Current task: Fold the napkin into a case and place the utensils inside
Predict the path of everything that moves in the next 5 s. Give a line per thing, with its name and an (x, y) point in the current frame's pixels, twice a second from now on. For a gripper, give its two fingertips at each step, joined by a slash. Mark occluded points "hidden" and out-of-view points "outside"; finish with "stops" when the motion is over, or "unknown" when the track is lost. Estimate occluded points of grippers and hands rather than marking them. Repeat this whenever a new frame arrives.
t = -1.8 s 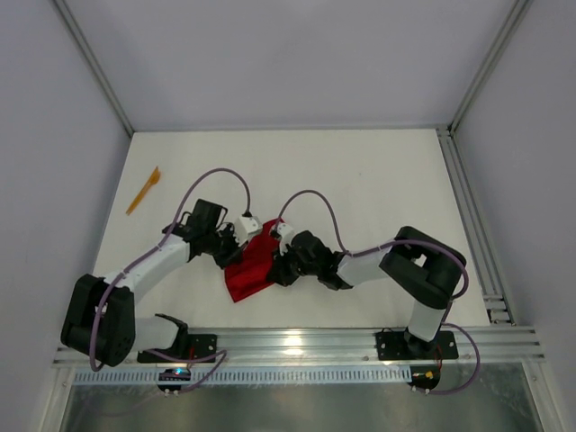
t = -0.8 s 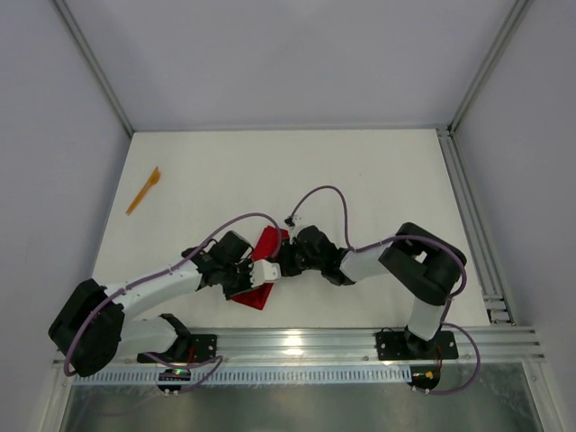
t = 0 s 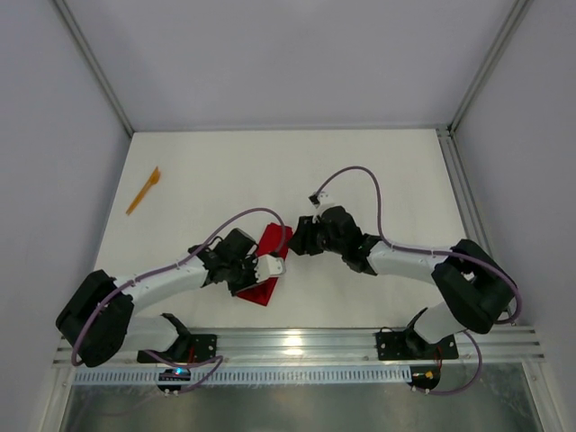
red cloth napkin: (265, 265) (265, 265) (265, 265) (267, 267) (270, 269) (270, 272) (266, 277) stops
robot's left gripper: (250, 288)/(250, 288) (250, 287)/(250, 287) (251, 286)/(251, 286) (252, 282)/(252, 283) (258, 281)/(260, 292) (259, 277)/(260, 292) (248, 257)/(250, 271) (254, 283)/(254, 297) (271, 280)/(272, 298) (277, 297)/(275, 316) (270, 245)/(275, 263)
robot's right gripper: (287, 244)/(297, 242) (282, 233)/(293, 230) (278, 236)/(289, 232) (286, 241)/(289, 240) (291, 244)/(292, 244) (294, 246)/(295, 246) (292, 254)/(292, 254) (290, 260)/(290, 259) (288, 253)/(288, 253) stops

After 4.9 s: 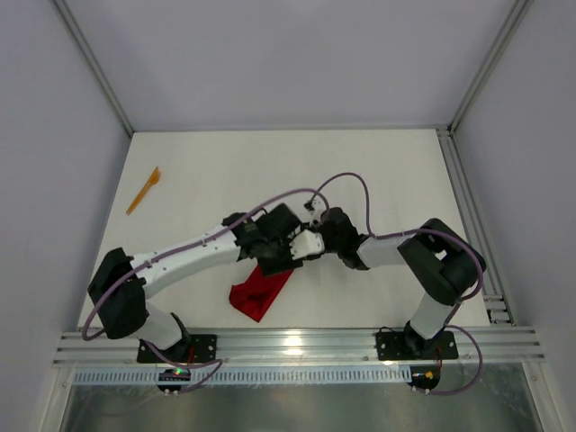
red cloth napkin: (265, 280) (265, 280) (265, 280) (269, 280) (274, 281) stops
robot's left gripper: (272, 252)/(276, 270) (232, 274)/(235, 281) (230, 283)/(233, 297) (240, 288)/(240, 288) (254, 296)/(254, 297) (262, 307)/(261, 313) (262, 313)/(258, 329) (266, 315)/(263, 328) (270, 309)/(265, 329) (273, 266)/(273, 287) (265, 274)/(264, 297)

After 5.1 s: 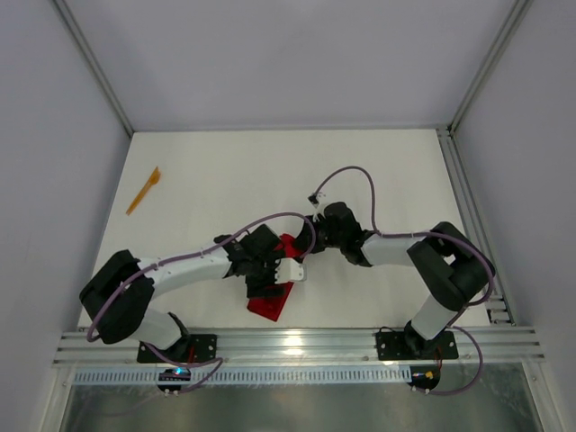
robot's right gripper: (294, 244)/(294, 244) (302, 246)/(304, 246) (311, 240)/(324, 237) (298, 249)/(308, 245) (296, 252)/(308, 247) (296, 252)/(309, 247) (292, 256)/(299, 254) (295, 258)/(303, 256) (305, 238)/(320, 233) (298, 245)/(311, 239) (308, 252)/(309, 252)

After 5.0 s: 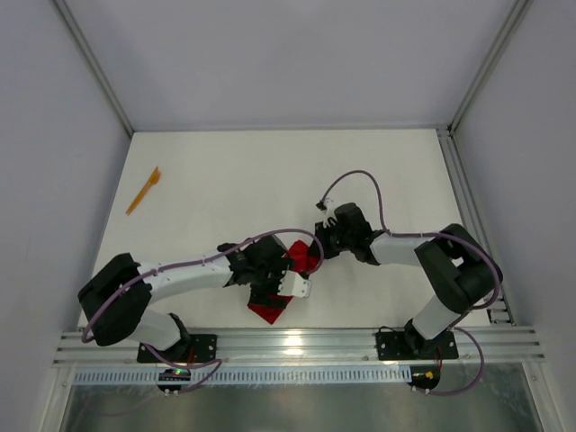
red cloth napkin: (284, 282) (280, 283) (263, 261) (248, 259) (249, 264) (249, 265) (250, 266) (251, 266) (253, 266) stops
robot's left gripper: (277, 275)/(271, 301) (279, 224)/(281, 253) (210, 238)/(223, 265) (249, 242)/(258, 269) (268, 247)/(274, 268) (266, 252)/(270, 267) (267, 260)/(267, 261) (267, 258)/(267, 258) (268, 253)/(268, 253) (272, 255)/(272, 255) (275, 259)/(275, 259)
robot's right gripper: (309, 253)/(309, 253) (311, 258)/(312, 258) (301, 248)/(302, 248) (284, 248)/(285, 248) (285, 252)/(285, 253) (285, 253)/(285, 253) (285, 253)/(285, 253) (286, 250)/(297, 252) (280, 265)/(280, 265) stops

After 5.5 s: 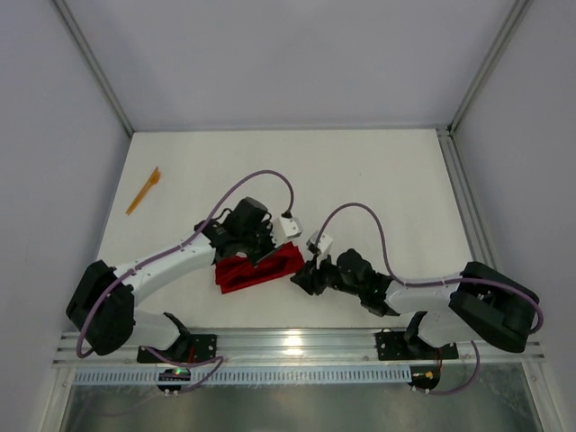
robot's left gripper: (272, 255)/(272, 255) (273, 252)/(273, 252) (274, 252)/(274, 252) (276, 253)/(276, 253) (279, 254)/(279, 254) (274, 262)/(274, 262) (270, 268)/(270, 268) (269, 269)/(269, 269) (271, 264)/(271, 264) stops
robot's right gripper: (291, 277)/(296, 271) (289, 290)/(291, 276) (283, 277)/(284, 270) (282, 270)/(283, 268) (277, 272)/(279, 266) (276, 272)/(284, 260) (300, 265)/(311, 257) (291, 265)/(301, 265) (287, 266)/(297, 268) (291, 262)/(300, 271) (293, 252)/(300, 265)

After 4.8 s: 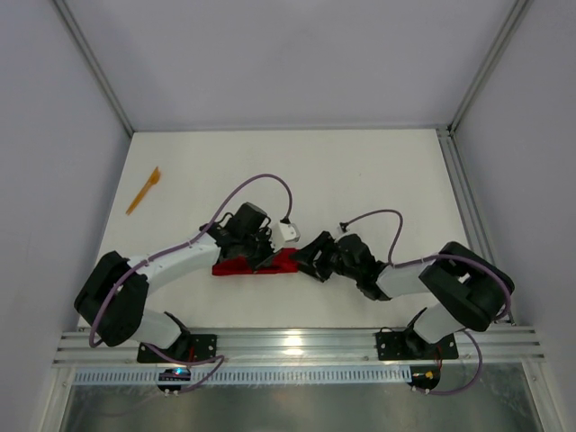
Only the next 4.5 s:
robot's left gripper: (271, 263)/(271, 263) (271, 263)/(271, 263) (270, 263)/(270, 263) (270, 263)/(271, 263) (271, 253)/(276, 273) (265, 263)/(267, 282) (267, 269)/(267, 269) stops
robot's right gripper: (290, 256)/(298, 266) (291, 255)/(299, 271) (287, 252)/(292, 262) (287, 258)/(288, 259) (288, 260)/(288, 260) (287, 259)/(288, 259) (286, 258)/(287, 259) (296, 244)/(304, 249) (285, 257)/(292, 262) (284, 254)/(292, 259)

